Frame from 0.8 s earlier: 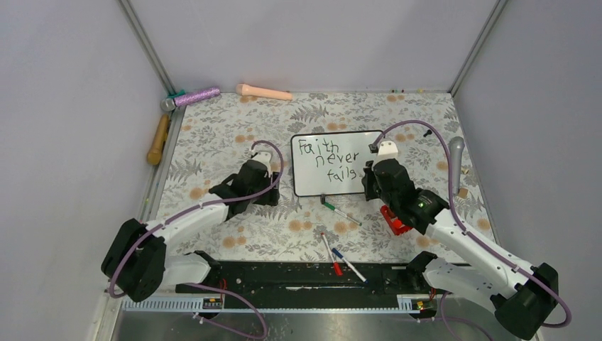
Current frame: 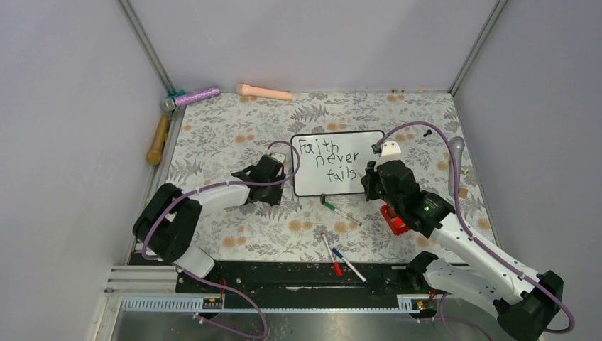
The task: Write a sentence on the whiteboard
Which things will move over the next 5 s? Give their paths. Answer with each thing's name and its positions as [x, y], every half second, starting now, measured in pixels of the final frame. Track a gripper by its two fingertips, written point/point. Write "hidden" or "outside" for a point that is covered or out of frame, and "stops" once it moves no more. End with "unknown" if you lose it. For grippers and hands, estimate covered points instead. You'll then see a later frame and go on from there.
white marker with black tip: hidden hidden [338, 177] [320, 182] [312, 176] [307, 171] [305, 169] [301, 168] [295, 167] [289, 165] [288, 165]
black marker cap: hidden hidden [277, 168] [284, 158] [286, 156] [286, 156] [286, 156] [284, 155] [279, 154] [272, 153] [272, 154]
robot's left gripper: [270, 197]/[279, 199] [268, 190]/[269, 190] [273, 164]/[273, 163] [281, 153]/[281, 152] [283, 153]/[283, 152] [284, 154]/[284, 153] [284, 153]/[284, 152] [284, 153]/[284, 152] [277, 153]/[277, 152] [271, 153]/[271, 152] [271, 155]/[271, 154]
robot's right gripper: [363, 179]/[365, 179] [361, 179]/[363, 179] [329, 173]/[330, 172] [311, 179]/[312, 178] [305, 174]/[306, 173] [304, 170]/[305, 170] [303, 169]/[304, 168] [300, 166]/[301, 165] [288, 162]/[289, 161] [282, 161]/[283, 160] [281, 161]/[282, 161]

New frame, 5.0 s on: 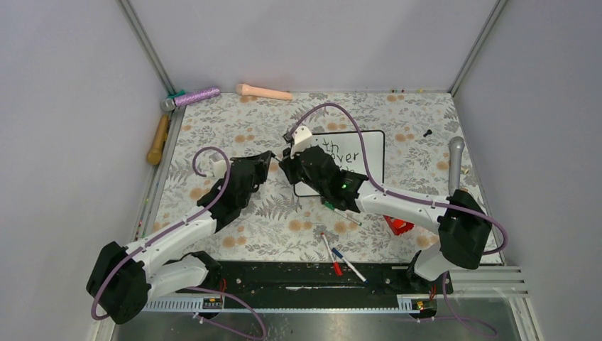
white marker with black tip: [288, 165] [312, 173] hidden hidden hidden [313, 217] stops
black marker cap: [272, 154] [296, 170] hidden hidden hidden [295, 211] stops
robot's left gripper: [271, 155]/[271, 154] [255, 177]/[260, 154] [242, 186]/[257, 170] [228, 187]/[244, 170] [227, 188]/[243, 172] [229, 187]/[245, 172] [228, 181]/[248, 170] [214, 175]/[239, 167] [205, 162]/[232, 157] [199, 156]/[228, 152] [206, 164]/[233, 163]
robot's right gripper: [281, 162]/[283, 161] [303, 164]/[305, 163] [319, 204]/[320, 203] [318, 216]/[319, 215] [317, 205]/[318, 204] [299, 213]/[313, 208] [328, 187]/[351, 181] [386, 181]/[412, 185] [402, 173]/[425, 178] [400, 162]/[425, 167] [399, 161]/[425, 167]

